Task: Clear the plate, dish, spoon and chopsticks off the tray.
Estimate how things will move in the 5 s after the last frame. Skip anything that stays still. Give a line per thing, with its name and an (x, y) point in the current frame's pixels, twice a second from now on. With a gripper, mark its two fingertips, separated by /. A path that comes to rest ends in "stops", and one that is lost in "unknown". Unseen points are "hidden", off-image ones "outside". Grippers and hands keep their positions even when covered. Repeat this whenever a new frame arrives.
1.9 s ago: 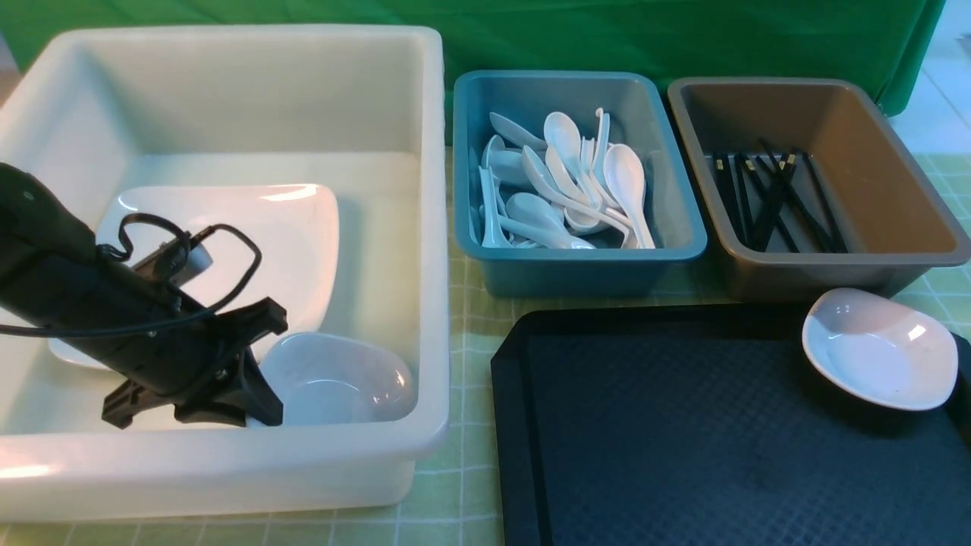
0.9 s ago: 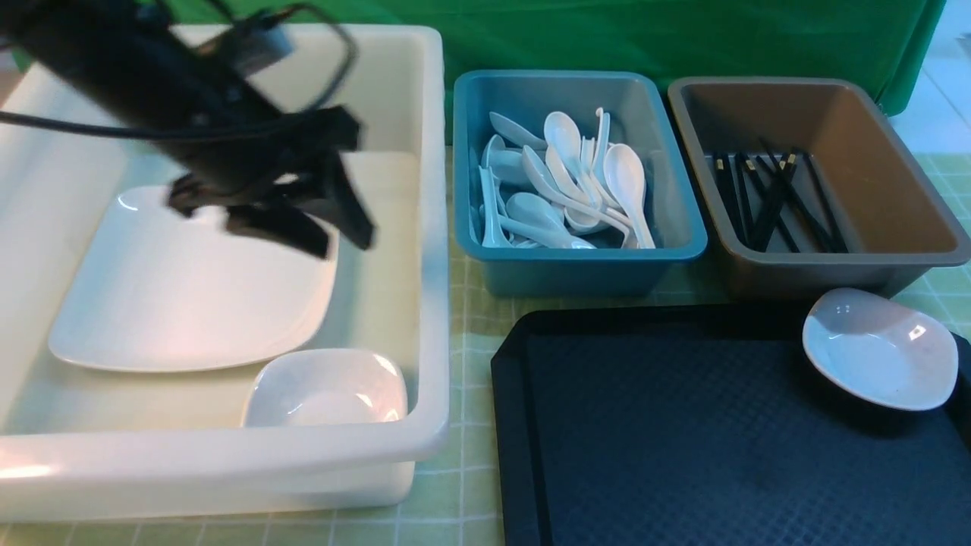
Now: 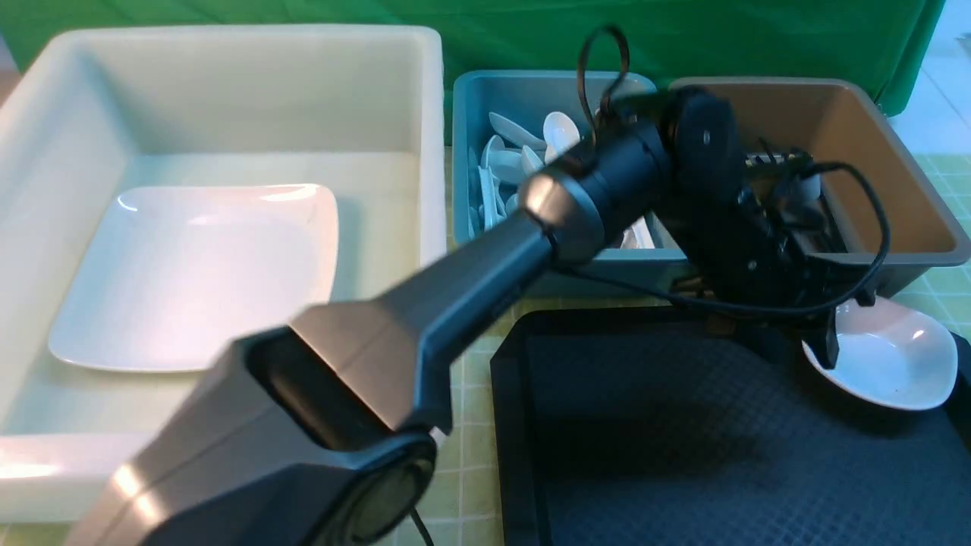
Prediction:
small white dish: (880, 350) (880, 350) (880, 350) (877, 361) (871, 378) hidden (244, 255) (290, 349) (306, 362) (322, 384) (325, 388)
robot's left gripper: (784, 350)/(831, 351) (814, 356)/(865, 354) (800, 353)/(849, 352) (832, 358)/(852, 355) (754, 181)/(757, 182) outside (189, 306)/(192, 304) (222, 374)/(225, 372) (233, 369)/(239, 363) (245, 406)/(275, 385) (183, 386)/(240, 364)

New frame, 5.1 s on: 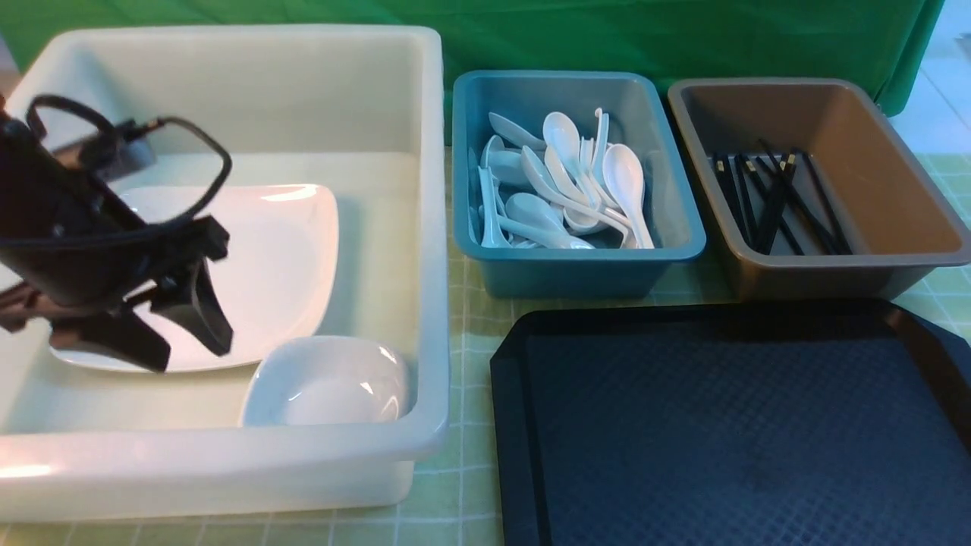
robot's left gripper: (171, 357)/(223, 340) (158, 286)/(159, 285) (162, 279)/(164, 278) (158, 270)/(159, 270) (158, 262)/(159, 262) (155, 286)/(157, 286) (69, 322)/(70, 322) outside outside (9, 476)/(13, 476) (25, 495)/(28, 495)
robot's right gripper: outside outside (933, 353)/(936, 351) (932, 353)/(942, 349) outside outside outside outside stops

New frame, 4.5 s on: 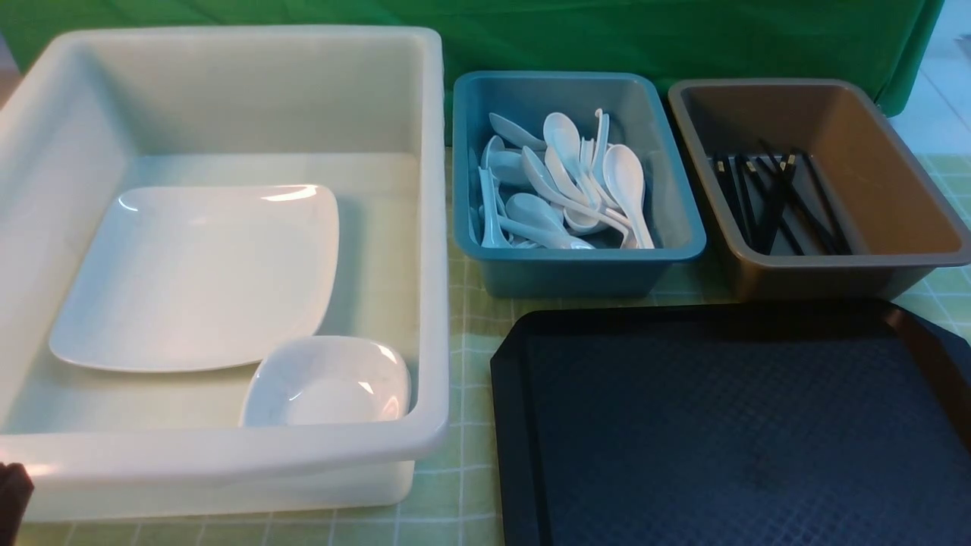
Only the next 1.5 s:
robot's left gripper: (9, 476)/(13, 476) (25, 495)/(28, 495) stops

